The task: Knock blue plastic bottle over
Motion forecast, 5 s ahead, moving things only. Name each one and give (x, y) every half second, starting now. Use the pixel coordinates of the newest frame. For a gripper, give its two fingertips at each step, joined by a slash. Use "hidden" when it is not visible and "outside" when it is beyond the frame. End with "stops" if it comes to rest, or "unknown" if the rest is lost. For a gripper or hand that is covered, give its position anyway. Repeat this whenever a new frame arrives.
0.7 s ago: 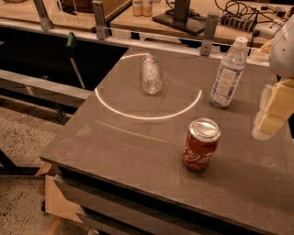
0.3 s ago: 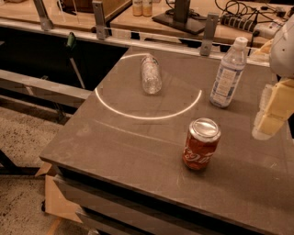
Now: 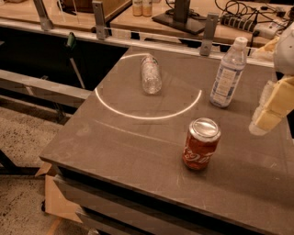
clear plastic bottle with blue and white label: (228, 75) (228, 75) (228, 75) (228, 75) (228, 75) (228, 75) (228, 75) (223, 66) (212, 59) (196, 66) (196, 83)
robot gripper with yellow fingers: (256, 130)/(254, 54) (260, 114)/(277, 54) (259, 106)/(285, 53) (250, 105)/(279, 58) (241, 99)/(269, 59) (232, 91)/(255, 60) (222, 84)/(240, 64) (216, 74)/(228, 57) (205, 69)/(213, 49) (191, 77)/(194, 53) (193, 95)/(193, 71)

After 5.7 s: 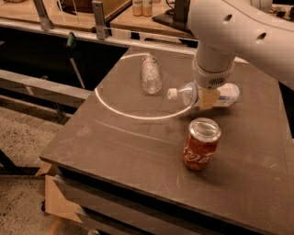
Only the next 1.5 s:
clear plastic bottle with blue and white label: (206, 95) (206, 98) (204, 100) (202, 102)
robot gripper with yellow fingers: (205, 108)/(205, 86) (205, 112)/(205, 88) (208, 114)/(204, 80) (213, 115)/(204, 67)

